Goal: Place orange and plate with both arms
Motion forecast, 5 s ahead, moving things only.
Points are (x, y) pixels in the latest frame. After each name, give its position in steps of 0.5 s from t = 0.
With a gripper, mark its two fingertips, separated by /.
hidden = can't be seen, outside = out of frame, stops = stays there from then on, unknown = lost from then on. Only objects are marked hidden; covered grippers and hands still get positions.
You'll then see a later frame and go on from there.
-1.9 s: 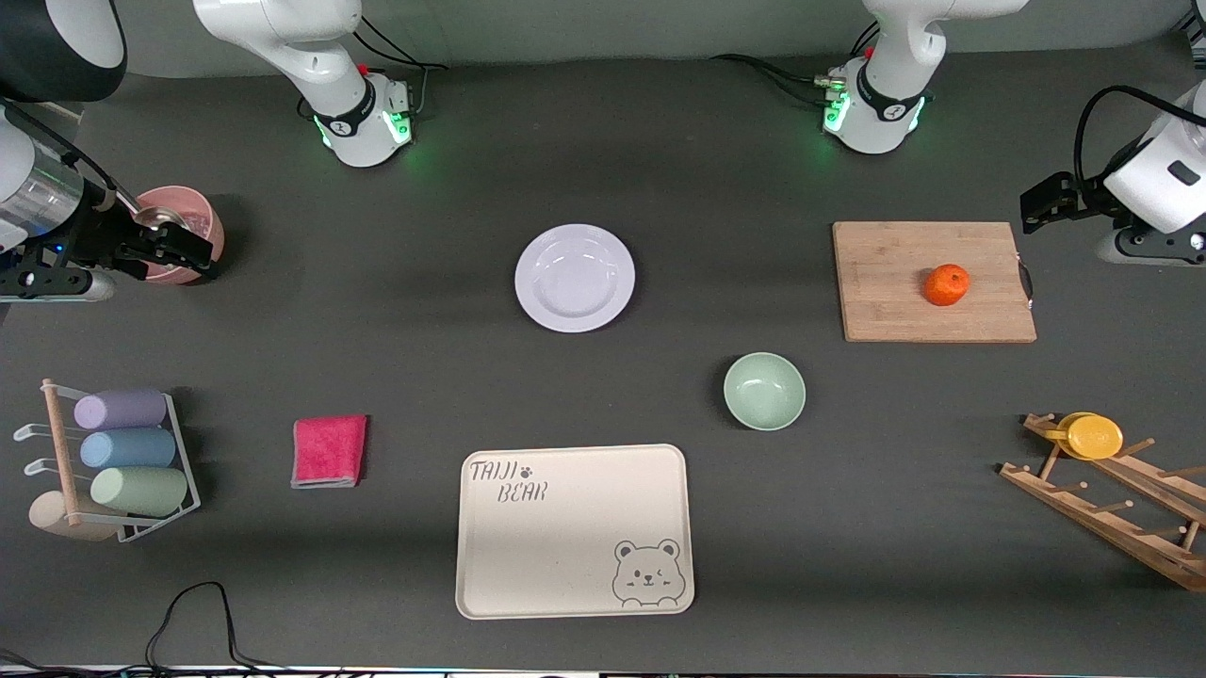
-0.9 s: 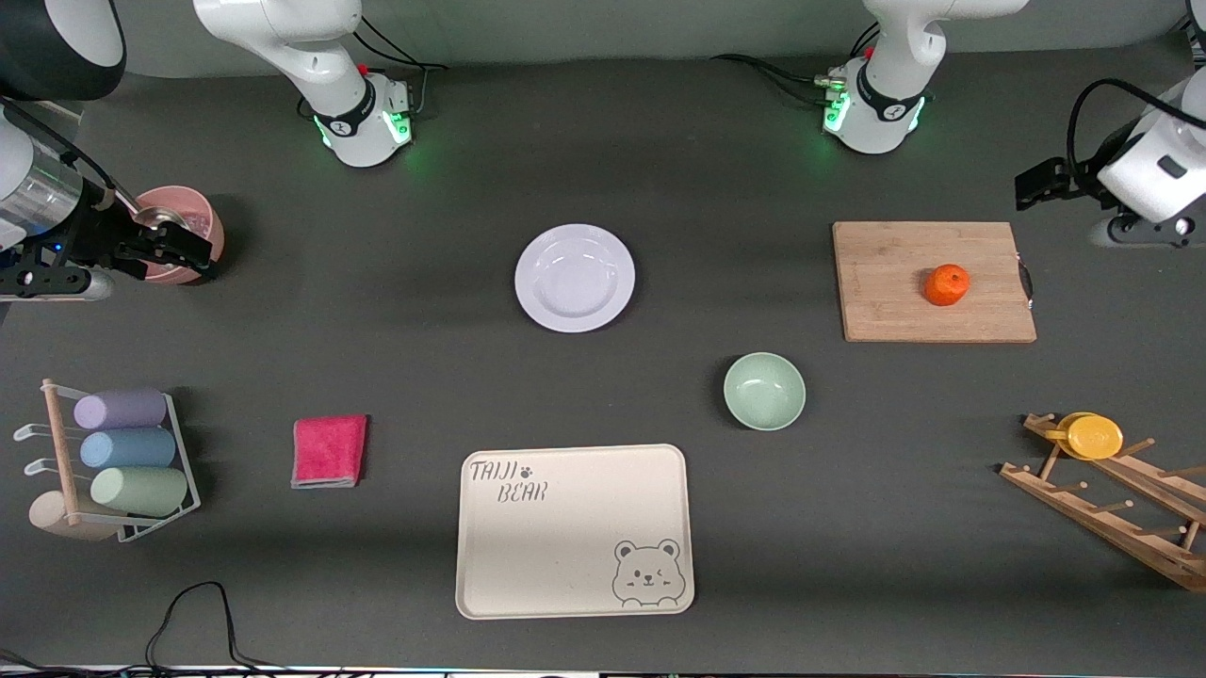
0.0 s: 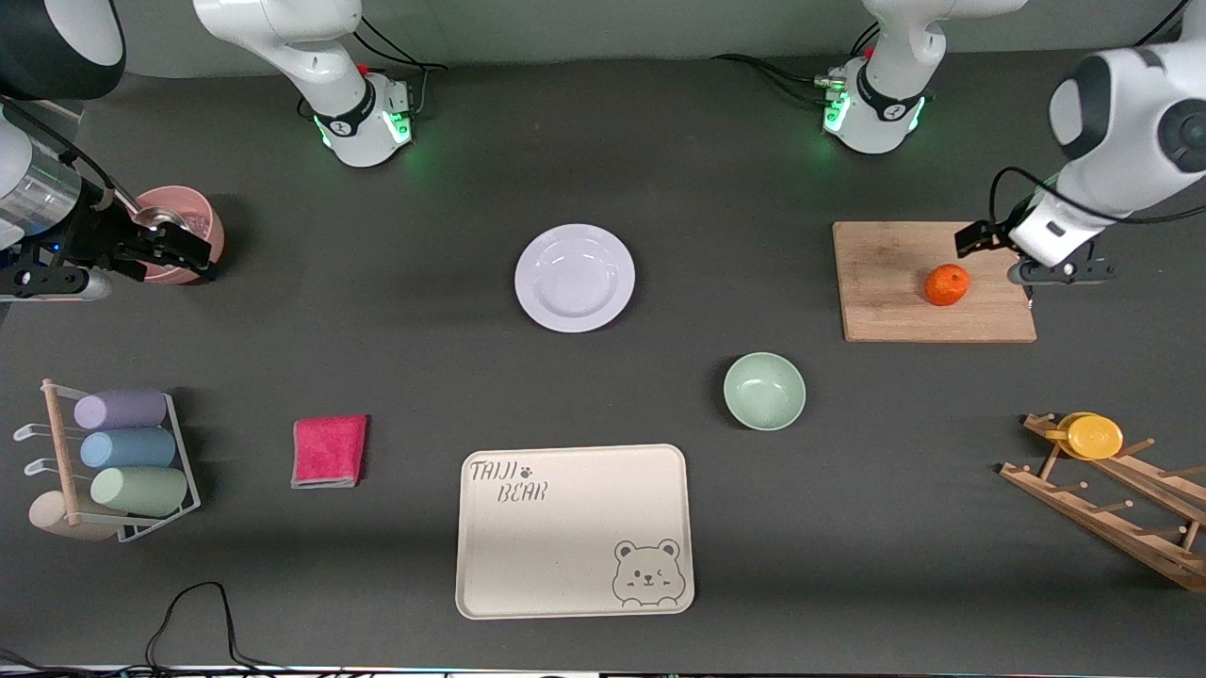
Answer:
orange: (946, 284) (946, 286) (946, 287) (946, 288) (967, 279) (1016, 235) (974, 203) (789, 243) (647, 262) (590, 271) (588, 273)
robot's left gripper: (964, 251)/(1020, 249) (935, 278)/(986, 275) (923, 283)/(973, 281) (929, 284)/(964, 283) (935, 285)/(971, 284) (1015, 220)/(1066, 220) (984, 186)/(1039, 185) (757, 246)/(802, 239) (598, 270)/(634, 259) (564, 271)/(596, 261) (561, 272)/(593, 261)
robot's right gripper: (147, 276)/(212, 275) (149, 272)/(213, 271) (160, 264)/(223, 262) (175, 256)/(235, 252) (182, 276)/(245, 270) (168, 272)/(232, 269) (158, 267)/(223, 265) (164, 282)/(229, 278) (183, 296)/(247, 292) (183, 290)/(247, 286) (191, 281)/(253, 277)

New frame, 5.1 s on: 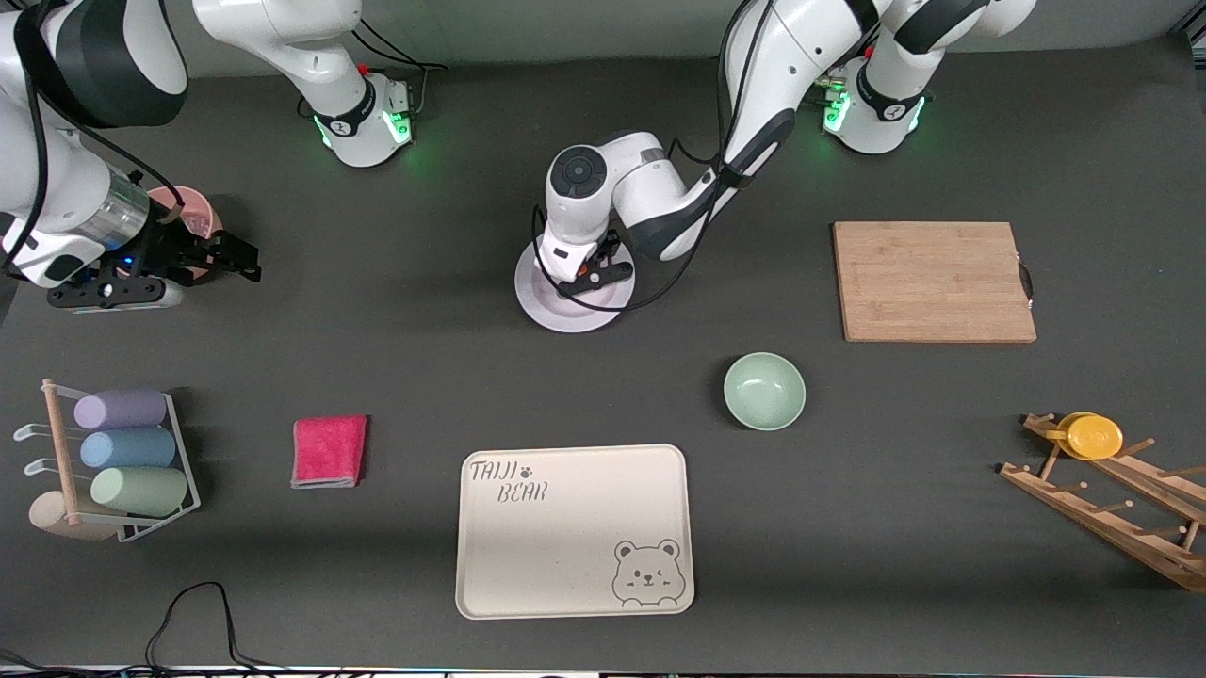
robot's left gripper: (561, 272)/(593, 262) (553, 274)/(598, 260) (587, 296)/(635, 277) (729, 308)/(791, 293) (946, 278)/(1021, 269) (1079, 245)/(1164, 234) (1049, 241)/(1130, 233) (1024, 243)/(1102, 238) stops
robot's right gripper: (193, 281)/(256, 277) (201, 279)/(263, 274) (198, 271)/(259, 266) (215, 267)/(270, 263) (311, 277)/(349, 268) (418, 302)/(436, 289) (477, 301)/(494, 285) (501, 300)/(518, 283) (518, 296)/(537, 279) (522, 294)/(540, 279) (537, 288)/(545, 281)

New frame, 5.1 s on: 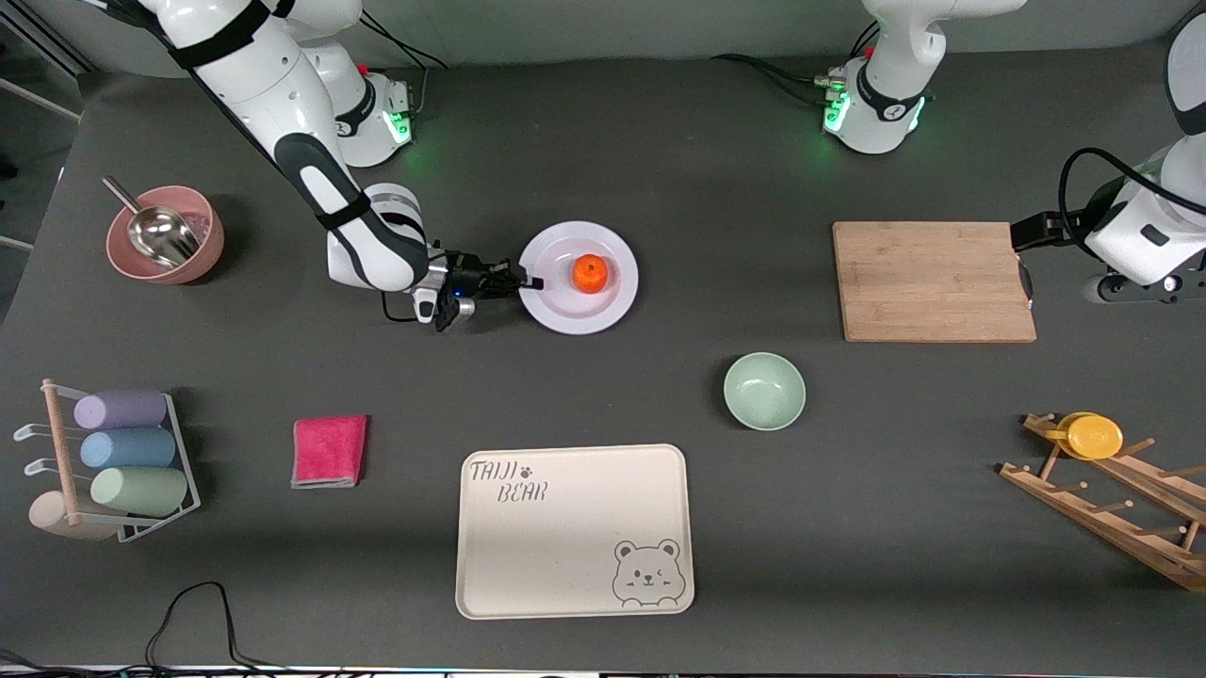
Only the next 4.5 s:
orange: (592, 273) (597, 281) (601, 312) (581, 412) (570, 509) (567, 532) stops
pale lavender plate: (579, 277) (580, 277) (584, 306) (562, 401) (553, 500) (552, 522) stops
robot's left gripper: (1019, 245)/(1097, 240) (1018, 245)/(1095, 241) (1017, 246)/(1094, 241) (1017, 246)/(1094, 241) (1017, 246)/(1094, 241) (1017, 246)/(1094, 241) (1017, 247)/(1094, 242) (1017, 247)/(1094, 243) (1013, 247)/(1090, 242) (1031, 203)/(1112, 195)
robot's right gripper: (540, 286)/(543, 283) (543, 285)/(544, 284) (543, 312)/(545, 310) (517, 404)/(519, 404) (507, 500)/(509, 500) (506, 522)/(509, 521) (503, 521)/(517, 516) (446, 551)/(486, 530) (357, 533)/(406, 507) (238, 396)/(294, 386)

